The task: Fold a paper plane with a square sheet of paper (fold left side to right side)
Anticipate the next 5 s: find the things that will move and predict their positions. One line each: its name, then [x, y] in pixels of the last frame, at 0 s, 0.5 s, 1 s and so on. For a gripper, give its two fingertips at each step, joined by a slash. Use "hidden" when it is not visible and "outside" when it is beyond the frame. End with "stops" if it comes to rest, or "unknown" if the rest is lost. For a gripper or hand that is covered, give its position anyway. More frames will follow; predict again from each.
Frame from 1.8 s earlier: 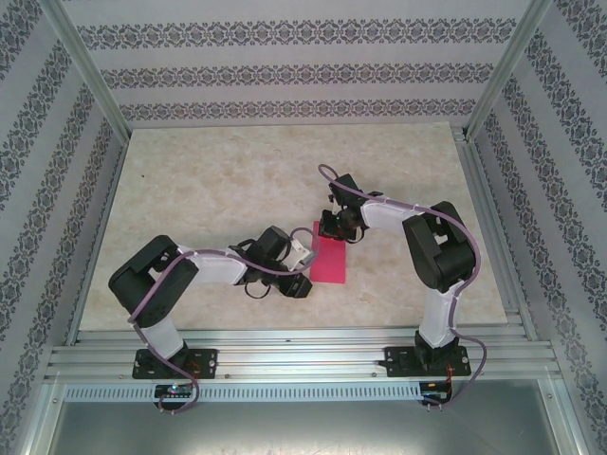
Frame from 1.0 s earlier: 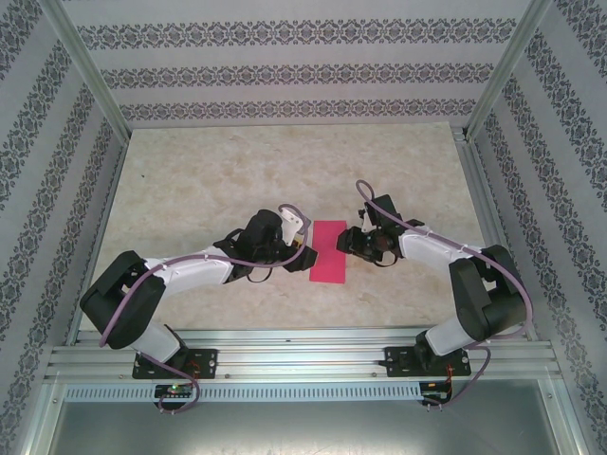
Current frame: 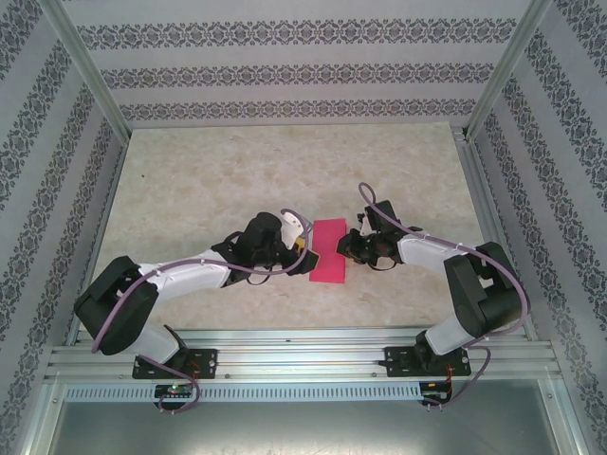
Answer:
robot's left gripper: [307, 247]/[318, 257] [325, 271]/[336, 288] [332, 271]/[341, 283] [335, 276]/[335, 276] [326, 264]/[327, 264] [319, 257]/[320, 257] [315, 259]/[315, 259] [315, 254]/[316, 254] stops
robot's right gripper: [337, 252]/[341, 254] [336, 253]/[337, 253] [337, 256]/[338, 257] [339, 249]/[347, 254] [348, 252]/[356, 257] [342, 275]/[344, 276] [340, 279]/[342, 280] stops

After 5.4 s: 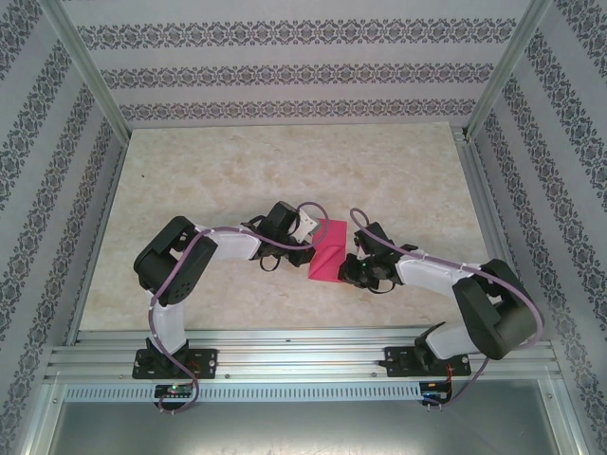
robot's left gripper: [313, 255]/[313, 255] [313, 255]/[313, 255] [313, 254]/[314, 255] [313, 254]/[314, 254] [314, 253]/[314, 254] [313, 252]/[314, 253] [313, 252]/[315, 253] [319, 270]/[320, 271] [315, 275]/[316, 275] stops
robot's right gripper: [340, 278]/[343, 279] [333, 258]/[335, 260] [321, 252]/[324, 254] [321, 255]/[324, 257] [322, 258]/[325, 259] [324, 260]/[326, 262] [324, 261]/[326, 262] [324, 261]/[326, 262] [324, 260]/[325, 261] [320, 261]/[321, 262] [320, 266]/[320, 266]

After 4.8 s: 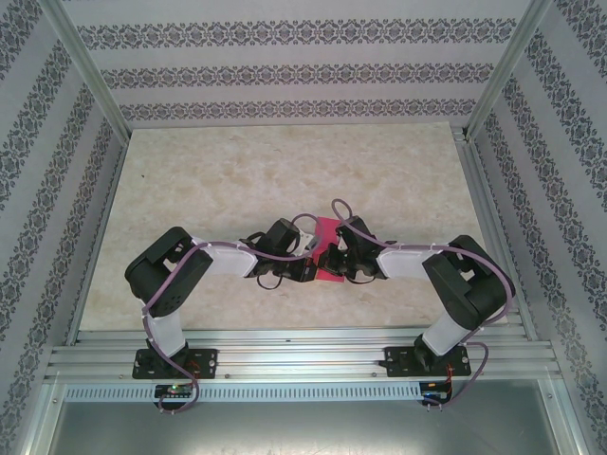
robot's left gripper: [315, 276]/[316, 276] [314, 276]/[315, 276] [313, 277]/[313, 277] [313, 277]/[313, 277] [309, 280]/[309, 280] [292, 283]/[298, 284] [314, 251]/[326, 253] [313, 254]/[315, 254] stops
robot's right gripper: [318, 267]/[319, 267] [328, 260]/[329, 260] [349, 248]/[350, 248] [323, 262]/[324, 262] [323, 263]/[324, 264] [325, 254]/[330, 255] [354, 242]/[363, 247] [340, 252]/[347, 257] [323, 243]/[331, 249] [326, 247]/[333, 252] [330, 250]/[333, 254]

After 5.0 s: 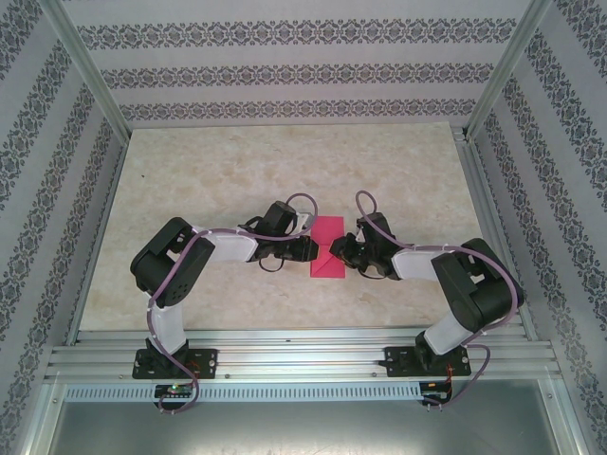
red paper sheet: [328, 246] [328, 234] [329, 176] [321, 179] [313, 181] [309, 198] [307, 217] [304, 237] [303, 241] stops
robot's left gripper: [314, 254]/[318, 254] [278, 229]/[299, 227] [287, 205]/[294, 203] [311, 208]/[312, 208] [310, 213]/[310, 213] [288, 228]/[289, 228] [285, 247]/[288, 251] [299, 248]/[316, 261] [259, 243]/[278, 240] [271, 244]/[289, 239] [274, 240]/[293, 235]
robot's right gripper: [330, 250]/[334, 254] [332, 231]/[332, 231] [335, 185]/[335, 185] [322, 187]/[322, 187] [330, 187]/[331, 188] [387, 208]/[402, 214] [407, 226]/[425, 233] [386, 236]/[402, 244] [317, 222]/[330, 228] stops

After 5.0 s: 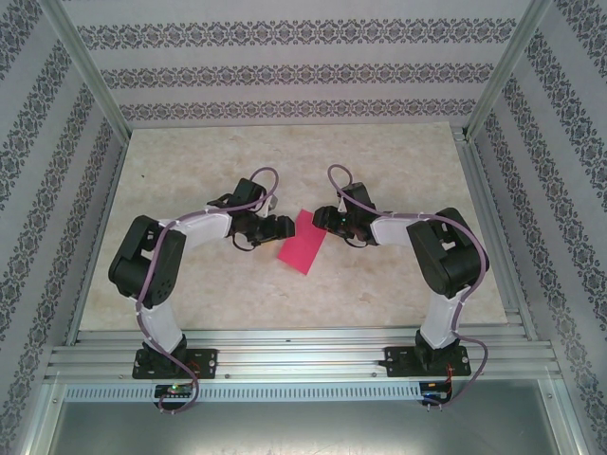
robot's left gripper: [275, 240]/[293, 235] [285, 242]/[298, 238] [291, 240]/[293, 239] [288, 242]/[293, 241] [288, 243]/[292, 242] [288, 243]/[292, 242] [288, 243]/[293, 241] [276, 220]/[290, 218] [304, 229]/[315, 228] stops
robot's right gripper: [315, 220]/[327, 225] [315, 221]/[326, 225] [316, 220]/[330, 225] [316, 230]/[337, 228] [292, 276]/[312, 259] [274, 280]/[286, 260] [287, 265]/[287, 265] [292, 265]/[292, 265] [290, 267]/[290, 267] [299, 257]/[299, 257] [309, 251]/[310, 250]

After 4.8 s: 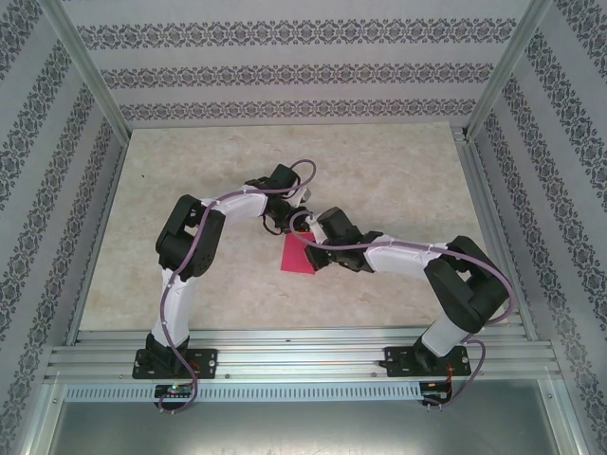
robot's right gripper: [307, 253]/[307, 253] [301, 265]/[312, 256] [285, 277]/[295, 261] [282, 280]/[290, 263] [290, 267]/[295, 257] [291, 260]/[291, 260] [296, 262]/[296, 262] [301, 263]/[301, 263] [300, 258]/[300, 258] [304, 256]/[304, 256] [307, 256]/[307, 256]

